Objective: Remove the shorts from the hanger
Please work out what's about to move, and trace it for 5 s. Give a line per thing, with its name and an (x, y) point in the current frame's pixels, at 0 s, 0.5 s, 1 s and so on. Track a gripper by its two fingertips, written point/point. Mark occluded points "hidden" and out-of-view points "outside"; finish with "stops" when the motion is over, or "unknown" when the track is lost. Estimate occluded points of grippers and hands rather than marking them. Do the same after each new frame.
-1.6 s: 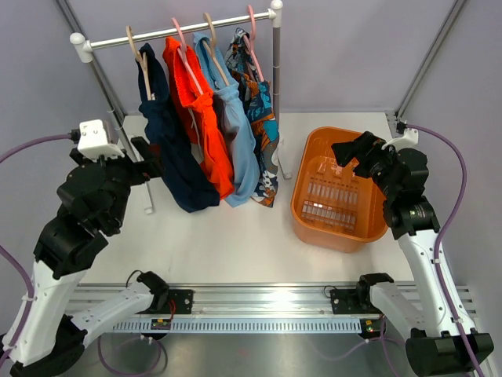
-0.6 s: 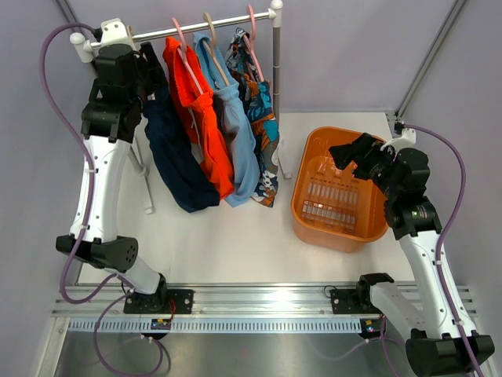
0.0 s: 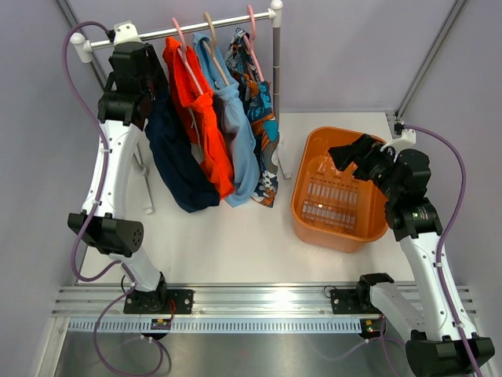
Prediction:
navy shorts: (176, 145) (175, 144) (174, 142) (174, 163) (176, 189) (175, 216) (180, 227) (186, 237) (191, 231) (195, 231) (196, 236)
beige hanger: (146, 86) (147, 86) (148, 85) (155, 111) (165, 143) (178, 175) (189, 189) (201, 201) (209, 196) (214, 187) (216, 177)
orange shorts: (201, 119) (201, 119) (201, 119) (203, 122) (206, 126) (208, 130) stops
robot's left gripper: (138, 80)/(156, 74) (147, 75)/(147, 74) (148, 73)/(148, 73) (138, 77)/(139, 77) (161, 118)/(162, 118) (184, 179)/(185, 179) (208, 199)/(208, 200) (209, 199)/(210, 199) (210, 198)/(211, 199) (209, 203)/(209, 203) (201, 197)/(201, 198)
robot's right gripper: (331, 149)/(353, 156) (330, 150)/(352, 157) (330, 150)/(352, 156) (328, 151)/(350, 157) (323, 153)/(344, 158) (281, 176)/(302, 172) (234, 191)/(258, 183) (235, 187)/(249, 183) (252, 176)/(252, 176) (277, 163)/(277, 163) (264, 172)/(264, 172)

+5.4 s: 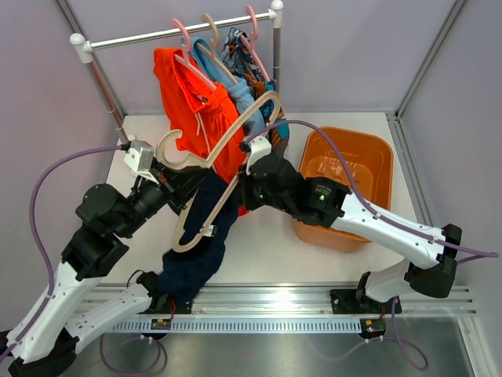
navy shorts: (198, 240) (246, 219) (357, 146) (400, 135) (336, 148) (332, 175) stops
beige hanger: (218, 167) (183, 132) (169, 143) (170, 149) (168, 157) (164, 161) (153, 133) (140, 98) (130, 93) (133, 93) (136, 94)
robot's left gripper: (209, 168)/(209, 168) (166, 129)/(166, 129) (163, 143)/(164, 143) (164, 147)/(165, 147) (164, 153)/(164, 153) (165, 147)/(166, 147) (149, 109)/(150, 109) (130, 78)/(131, 77) (122, 75)/(123, 75) (130, 83)/(134, 82) (123, 88)/(141, 83)
robot's right gripper: (234, 193)/(234, 193) (252, 154)/(252, 154) (453, 46)/(453, 46) (442, 22)/(442, 22) (363, 80)/(363, 80) (345, 157)/(373, 163) (331, 153)/(359, 157) (324, 153)/(351, 155) stops

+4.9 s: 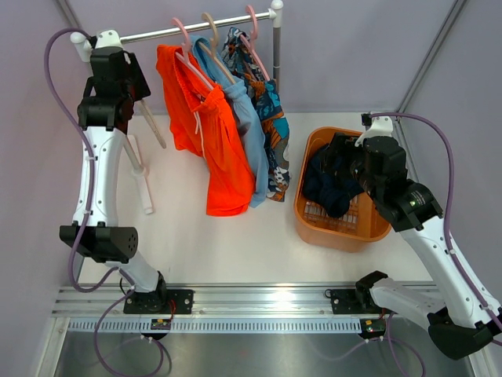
orange shorts: (209, 130) (209, 130) (209, 130) (209, 129) (208, 128) (205, 130) (199, 133) (191, 141) (182, 149) (179, 191) (182, 216)
pink hanger: (196, 77) (196, 77) (196, 77) (196, 77) (195, 75) hidden hidden hidden hidden (175, 151) (185, 179)
robot's left gripper: (124, 89)/(140, 84) (124, 82)/(146, 77) (167, 73)/(191, 71) (185, 72)/(206, 67) (183, 65)/(203, 60) (184, 64)/(195, 62) (184, 64)/(184, 64) (181, 61)/(182, 61) (172, 76)/(173, 76) (182, 132)/(183, 132) (199, 168)/(200, 168)
robot's right gripper: (321, 154)/(347, 156) (321, 154)/(347, 156) (321, 154)/(347, 157) (326, 156)/(353, 158) (327, 159)/(355, 161) (326, 160)/(354, 162) (326, 161)/(353, 163) (325, 161)/(353, 163) (321, 162)/(347, 163) (276, 166)/(300, 160) (229, 172)/(253, 161)

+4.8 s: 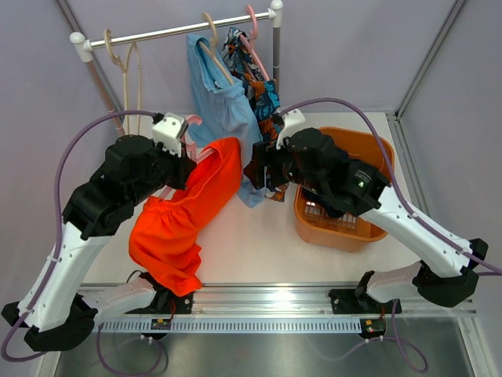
orange shorts: (182, 215) (182, 216) (183, 218) (183, 219) (177, 230) (197, 220) (259, 174) (333, 134) (349, 157) (329, 190) (329, 190)
pink hanger: (184, 177) (185, 182) (186, 188) (185, 188) (178, 179) (174, 165) (179, 157) (180, 158) (178, 163) (170, 154) (162, 125)
robot's left gripper: (195, 163)/(195, 163) (197, 175)/(198, 175) (192, 183)/(192, 184) (184, 191)/(185, 192) (171, 192)/(172, 193) (159, 157)/(159, 157) (175, 130)/(176, 130) (177, 139)/(178, 139) (177, 144)/(178, 144) (176, 136)/(177, 136) (165, 95)/(166, 95)
robot's right gripper: (245, 170)/(269, 161) (213, 177)/(235, 167) (225, 161)/(225, 161) (251, 139)/(251, 139) (244, 156)/(244, 156) (213, 198)/(213, 198) (252, 132)/(252, 132) (419, 10)/(419, 10) (365, 73)/(365, 73) (313, 169)/(336, 170) (321, 160)/(350, 162)

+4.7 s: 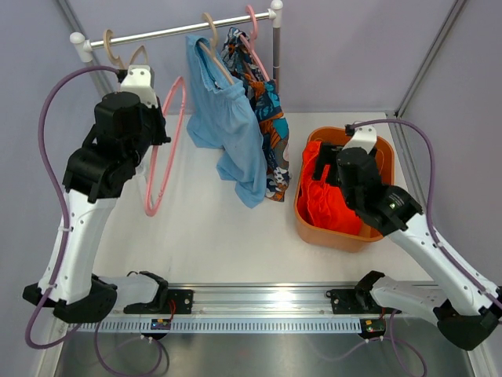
pink hanger: (162, 144) (162, 108) (162, 77) (162, 77) (162, 77) (161, 80) (156, 90) stops
robot's left gripper: (163, 120)/(164, 120) (170, 73)/(170, 73) (159, 55)/(160, 55) (157, 56)/(158, 56) (158, 58)/(159, 58) (158, 66)/(160, 66) (151, 67)/(159, 66) (147, 59)/(162, 56) (188, 54)/(217, 53) (206, 61)/(234, 58) (196, 62)/(221, 56)
robot's right gripper: (318, 161)/(346, 164) (322, 160)/(352, 162) (322, 162)/(352, 162) (321, 162)/(351, 162) (321, 162)/(351, 162) (321, 162)/(350, 162) (320, 163)/(350, 162) (318, 163)/(348, 163) (316, 166)/(345, 165) (317, 171)/(346, 169) (318, 173)/(347, 172)

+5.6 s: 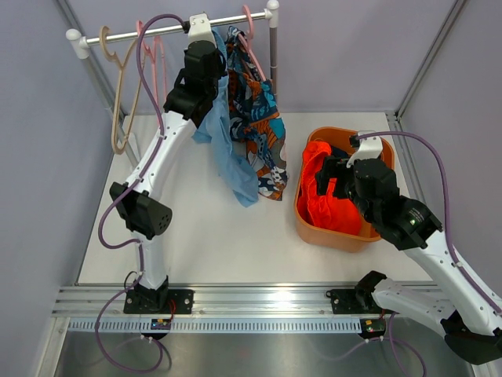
light blue shorts: (220, 122) (217, 123) (210, 122) (199, 159) (187, 201) (189, 211) (192, 220) (194, 227) (197, 225) (195, 226) (191, 229)
beige hanger: hidden hidden hidden hidden (188, 151) (193, 164) (199, 177) (204, 188) (209, 185) (205, 189) (202, 189)
robot's left gripper: (210, 59)/(211, 58) (208, 60)/(209, 60) (197, 49)/(198, 49) (195, 86)/(196, 86) (195, 145)/(196, 145) (203, 180)/(204, 180) (202, 183)/(202, 183) (202, 188)/(203, 188) (202, 192)/(203, 192) (199, 195)/(199, 195) (194, 192)/(195, 192)
robot's right gripper: (317, 174)/(347, 172) (317, 175)/(346, 173) (317, 175)/(346, 173) (314, 176)/(343, 174) (272, 177)/(297, 169) (228, 175)/(252, 165) (233, 171)/(237, 170) (249, 154)/(249, 154) (263, 145)/(263, 145) (266, 149)/(266, 149) (264, 156)/(264, 156)

